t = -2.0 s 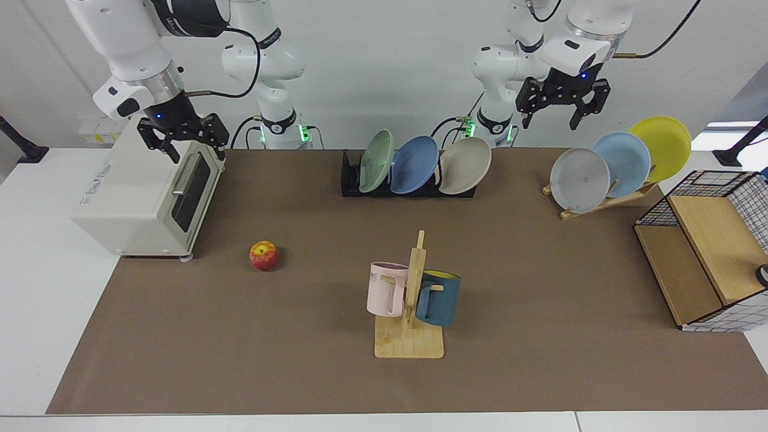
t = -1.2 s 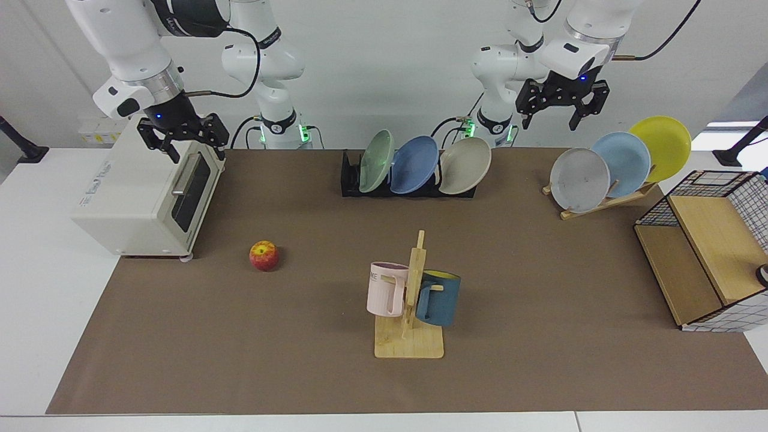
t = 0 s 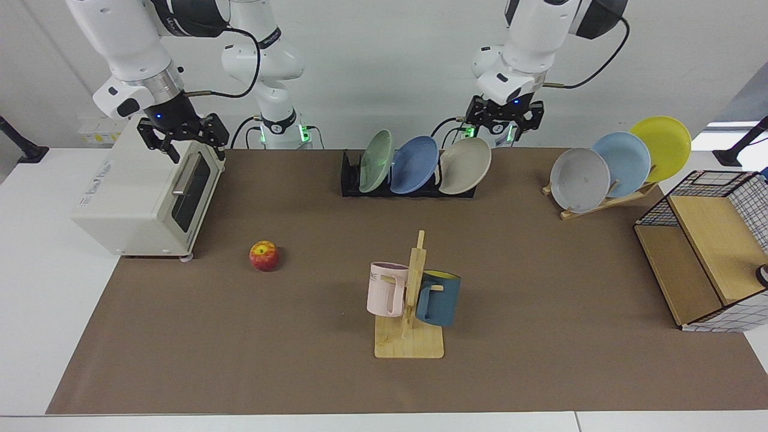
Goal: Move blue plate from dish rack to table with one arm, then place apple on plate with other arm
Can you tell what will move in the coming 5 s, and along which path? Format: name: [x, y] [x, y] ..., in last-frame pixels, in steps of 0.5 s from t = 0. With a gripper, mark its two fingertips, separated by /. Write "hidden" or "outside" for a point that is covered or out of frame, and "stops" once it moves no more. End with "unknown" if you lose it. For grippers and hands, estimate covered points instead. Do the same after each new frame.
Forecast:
blue plate: [414, 164] [414, 164] [414, 164] [414, 164] [412, 164] [416, 160] [444, 181] [447, 214] [433, 229] [415, 225] [420, 230]
left gripper: [175, 162]/[222, 158] [175, 162]/[222, 158] [175, 162]/[222, 158] [175, 162]/[222, 158] [175, 162]/[222, 158] [175, 162]/[222, 158] [175, 162]/[222, 158] [175, 162]/[222, 158] [174, 163]/[221, 160] [169, 169]/[216, 166] [195, 210]/[239, 207]
right gripper: [474, 138]/[517, 140] [418, 153]/[454, 158] [414, 164]/[444, 168] [422, 168]/[440, 170] [429, 165]/[436, 167] [436, 161]/[442, 162] [467, 178]/[472, 182] [471, 208]/[476, 214] [456, 225]/[461, 231] [438, 222]/[444, 228] [432, 219]/[465, 225]

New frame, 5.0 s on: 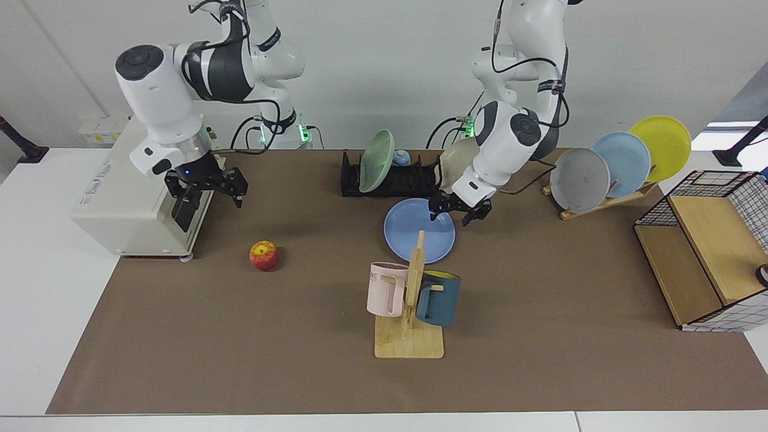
red apple: [264, 256] [264, 256] [264, 256] [264, 256] [264, 256] [263, 257] [281, 241] [344, 220] [407, 209] [417, 220] [415, 223]
left gripper: [194, 210]/[239, 206] [227, 245]/[267, 241] [240, 259]/[278, 256] [245, 262]/[282, 258] [247, 263]/[283, 259] [248, 264]/[278, 262] [267, 248]/[298, 245] [330, 227]/[360, 225] [394, 216]/[422, 213] [405, 227]/[432, 222] [402, 230]/[430, 226]
right gripper: [432, 220]/[464, 226] [492, 178]/[534, 182] [530, 153]/[578, 156] [535, 149]/[583, 151] [532, 148]/[580, 150] [535, 145]/[583, 148] [541, 142]/[589, 145] [544, 140]/[592, 141] [544, 138]/[593, 139] stops

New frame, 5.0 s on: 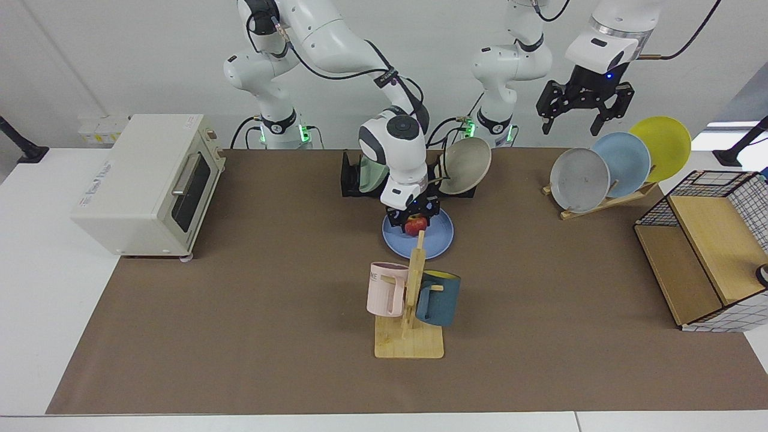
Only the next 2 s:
left gripper: [402, 230]/[430, 226] [386, 232]/[423, 226] [341, 227]/[381, 221] [247, 203]/[291, 198] [194, 181]/[240, 178]

